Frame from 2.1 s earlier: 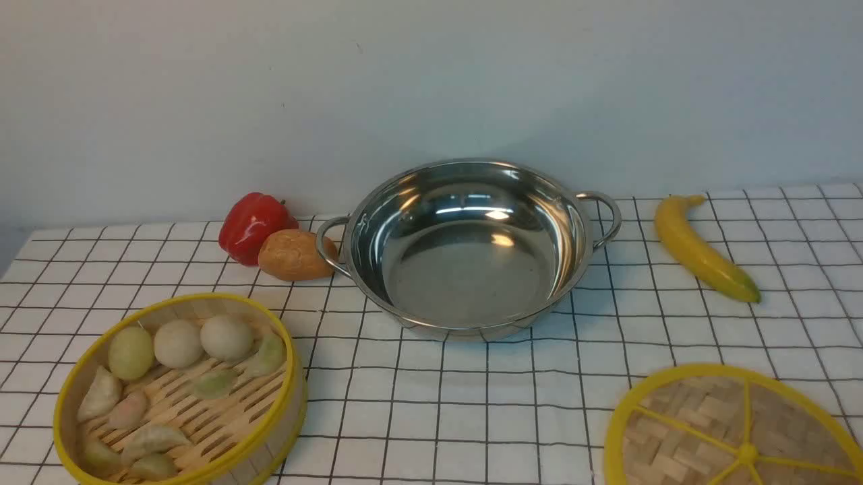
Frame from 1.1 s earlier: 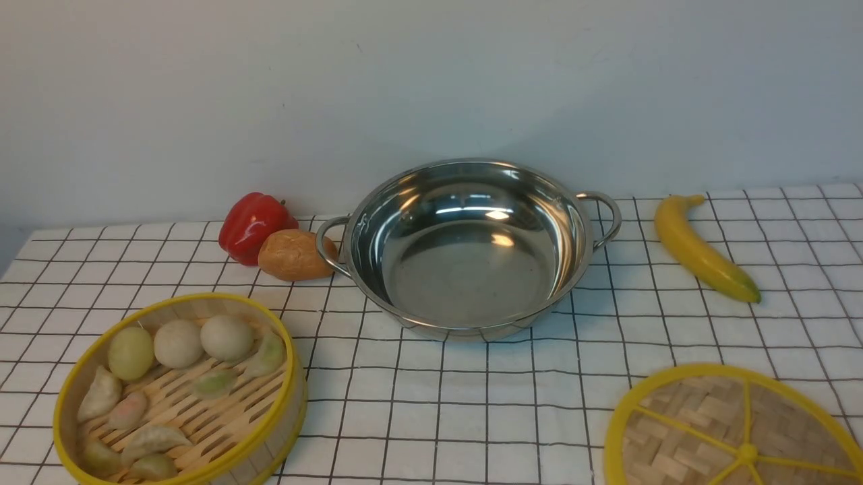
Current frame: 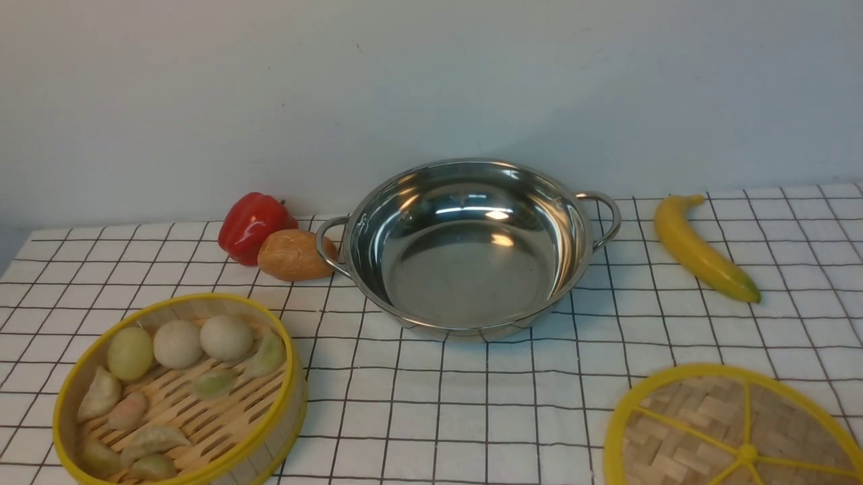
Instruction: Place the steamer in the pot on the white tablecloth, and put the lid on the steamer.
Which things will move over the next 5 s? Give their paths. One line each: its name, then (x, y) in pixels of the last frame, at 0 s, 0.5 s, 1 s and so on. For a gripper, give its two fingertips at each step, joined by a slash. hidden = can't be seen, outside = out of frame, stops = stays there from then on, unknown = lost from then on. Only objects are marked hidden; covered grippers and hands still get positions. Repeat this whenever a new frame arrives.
bamboo steamer with dumplings: (181, 397) (181, 397) (181, 397) (181, 397) (181, 397) (174, 397) (180, 370) (277, 240) (425, 169) (456, 199) (461, 225)
robot's left gripper: outside (11, 418)/(56, 425) (155, 435)/(176, 458) (194, 436)/(222, 463) (238, 442)/(257, 473) (244, 454)/(255, 467) (224, 436)/(227, 440) (317, 316)/(318, 322) (431, 254)/(431, 259) (447, 280)/(447, 285) (462, 304)/(462, 308)

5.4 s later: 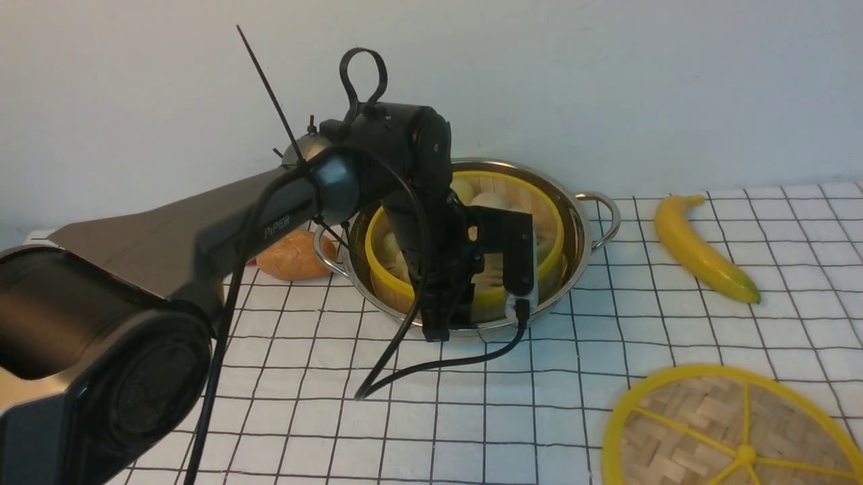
robot's left gripper: (462, 314)/(462, 324) (463, 281)/(461, 331) (452, 279)/(453, 327) (468, 216)/(476, 264) (395, 32)/(407, 45) outside outside outside (1, 459)/(14, 458) outside outside

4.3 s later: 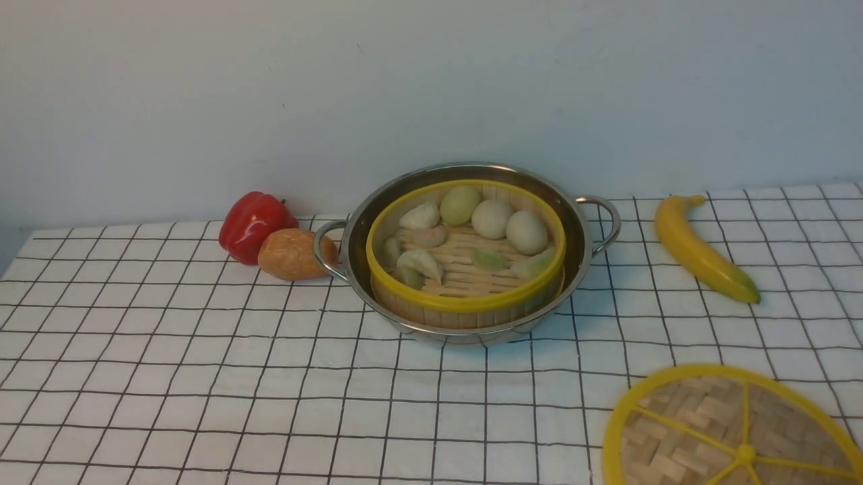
yellow-rimmed woven lid: (743, 461) (743, 461) (743, 461) (743, 461) (743, 461) (743, 461) (743, 461) (743, 461) (743, 461) (724, 398) (638, 268)
robot's right gripper: outside outside outside outside outside outside (798, 451)/(822, 430) (753, 466)/(781, 445) (738, 467)/(765, 447) (731, 399)/(745, 389) (648, 224)/(660, 211)

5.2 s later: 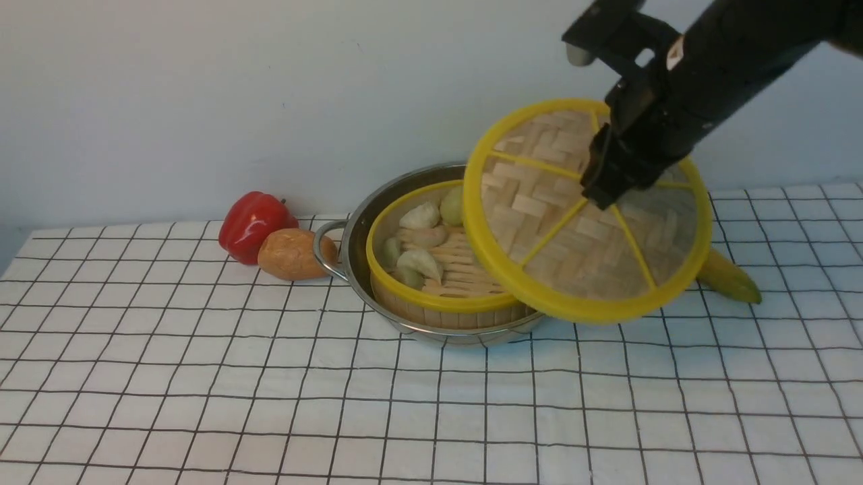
yellow-rimmed woven lid: (588, 210) (524, 204) (475, 201) (475, 218) (474, 221) (470, 223) (466, 224) (468, 227) stops
robot's right gripper: (595, 188)/(605, 176) (490, 187)/(497, 175) (479, 180)/(485, 167) (479, 206)/(484, 194) (474, 200)/(478, 187) (473, 199)/(475, 185) (459, 198)/(460, 183) (467, 186)/(469, 172) (466, 213)/(467, 199) (465, 208)/(465, 193) (465, 206)/(464, 191)

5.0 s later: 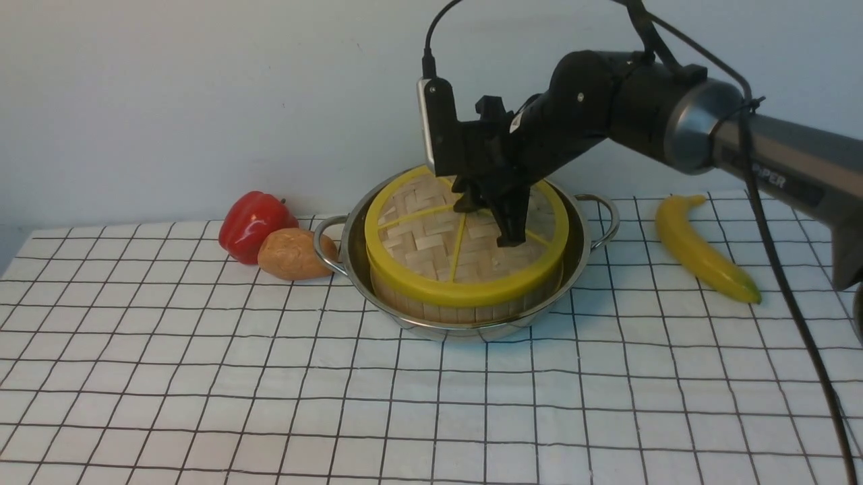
robot's right gripper: (465, 206)/(464, 191) (457, 201)/(457, 187) (452, 196)/(453, 181) (457, 201)/(457, 186) (456, 201)/(456, 187) (454, 202)/(454, 187) (464, 205)/(464, 180) (472, 206)/(471, 168) (480, 193)/(480, 178) (490, 201)/(490, 176) (473, 186)/(475, 164)

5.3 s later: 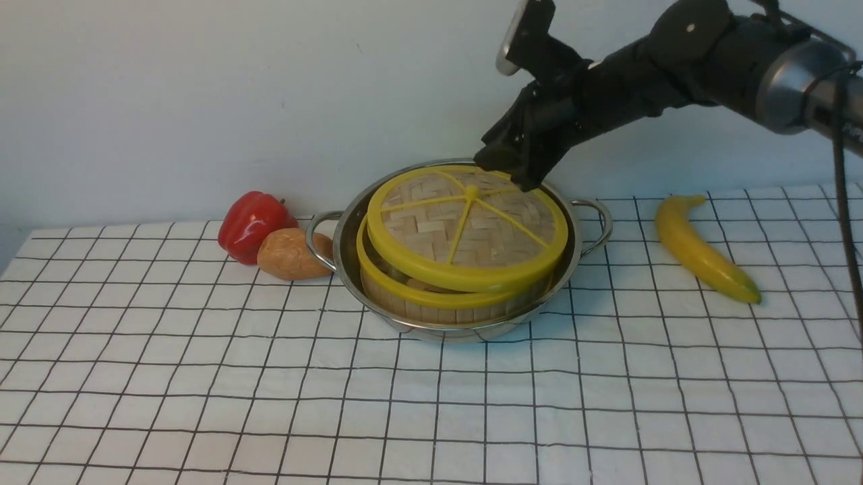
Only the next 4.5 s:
robot's right gripper: (480, 165)/(489, 147) (472, 148)/(486, 138) (468, 175)/(483, 168) (455, 183)/(474, 175) (456, 194)/(475, 186) (460, 194)/(469, 190) (456, 192)/(465, 188) (446, 193)/(455, 188) stops

